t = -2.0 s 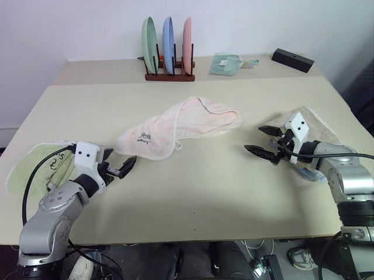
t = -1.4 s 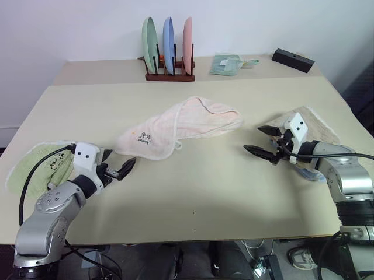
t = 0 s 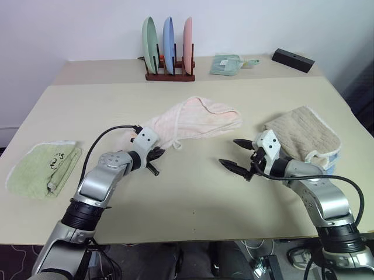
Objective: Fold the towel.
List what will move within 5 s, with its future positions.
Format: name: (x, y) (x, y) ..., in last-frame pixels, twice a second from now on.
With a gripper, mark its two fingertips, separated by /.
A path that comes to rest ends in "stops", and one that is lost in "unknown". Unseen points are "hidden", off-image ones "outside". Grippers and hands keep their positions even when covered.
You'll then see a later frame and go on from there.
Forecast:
pink towel: (178, 127) (175, 131) (171, 136) (170, 136) (168, 136) (168, 135) (170, 135) (171, 134) (172, 134) (182, 149) (187, 155)
left gripper: (161, 147)/(165, 150) (142, 146)/(146, 148) (121, 148)/(124, 149) (123, 150)/(126, 150) (125, 151)/(128, 152) (129, 151)/(131, 152) (131, 151)/(134, 152) (133, 152)/(136, 153) (135, 154)/(138, 154) (127, 146)/(129, 146) (131, 145)/(133, 146)
right gripper: (233, 141)/(219, 159) (225, 122)/(212, 143) (217, 100)/(207, 123) (213, 104)/(206, 120) (208, 108)/(205, 117) (206, 110)/(205, 114) (209, 116)/(210, 126) (213, 122)/(214, 138) (213, 126)/(213, 132) (222, 156)/(223, 162) (225, 156)/(226, 172)

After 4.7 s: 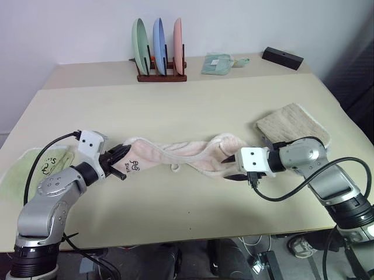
pink towel: (187, 155) (188, 156) (188, 156) (189, 155) (174, 133) (173, 136) (180, 155) (178, 148) (171, 130) (156, 77) (167, 135)
left gripper: (129, 145)/(131, 145) (132, 145)/(134, 146) (134, 145)/(136, 146) (129, 143)/(131, 143) (104, 121)/(107, 122) (100, 138)/(102, 138) (109, 164)/(111, 165) (105, 149)/(107, 150) (91, 120)/(93, 121) (58, 49)/(61, 50) (80, 138)/(83, 139)
right gripper: (221, 162)/(223, 177) (227, 151)/(227, 168) (232, 141)/(231, 157) (231, 137)/(232, 139) (239, 118)/(238, 121) (241, 137)/(240, 142) (241, 161)/(240, 175) (242, 144)/(241, 163) (244, 118)/(243, 126) (249, 51)/(249, 54) (247, 125)/(247, 129)

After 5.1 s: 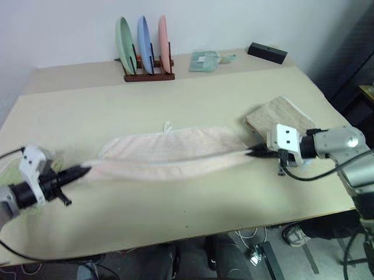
pink towel: (171, 155) (169, 166) (169, 163) (168, 160) (168, 160) (168, 160) (173, 159) (177, 159) (173, 161) (170, 162) (170, 162)
left gripper: (89, 167)/(92, 167) (86, 174)/(89, 174) (85, 161)/(96, 164) (84, 149)/(102, 153) (140, 144)/(155, 155) (178, 150)/(190, 166) (178, 152)/(190, 168) (171, 149)/(183, 163) (166, 149)/(179, 162) (150, 143)/(164, 153) (134, 148)/(150, 155)
right gripper: (246, 150)/(245, 154) (251, 156)/(250, 160) (250, 137)/(247, 149) (248, 118)/(243, 138) (249, 149)/(237, 159) (238, 154)/(231, 157) (246, 147)/(244, 149) (234, 141)/(232, 143) (196, 152)/(195, 154) (189, 156)/(184, 169) (193, 153)/(188, 165)

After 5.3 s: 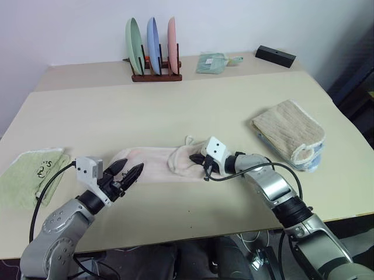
left gripper: (127, 159)/(144, 163) (125, 168)/(138, 170) (128, 164)/(131, 162) (122, 165)/(124, 164) (146, 153)/(148, 153) (170, 150)/(173, 151) (179, 163)/(182, 164) (171, 169)/(179, 170) (149, 163)/(156, 163) (144, 158)/(149, 159) (162, 162)/(165, 163)
right gripper: (190, 156)/(189, 157) (188, 143)/(185, 153) (188, 120)/(179, 147) (186, 118)/(176, 146) (195, 126)/(185, 153) (204, 130)/(194, 156) (209, 130)/(197, 154) (211, 129)/(200, 152) (213, 127)/(202, 149) (202, 139)/(197, 150) (178, 163)/(176, 165)

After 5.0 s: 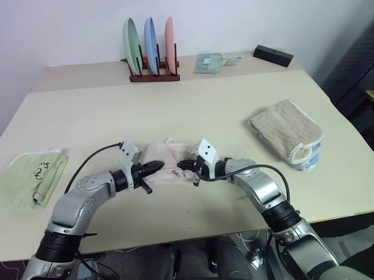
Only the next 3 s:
pink towel: (172, 163) (172, 163) (174, 163) (151, 144) (75, 136) (36, 159) (36, 160)
left gripper: (162, 162)/(165, 163) (148, 152)/(151, 153) (142, 163)/(154, 161) (140, 143)/(142, 143) (63, 139)/(65, 137) (22, 162)/(24, 160) (16, 143)/(36, 136)
right gripper: (178, 163)/(176, 165) (187, 148)/(182, 159) (194, 140)/(185, 166) (196, 142)/(187, 168) (198, 141)/(189, 168) stops

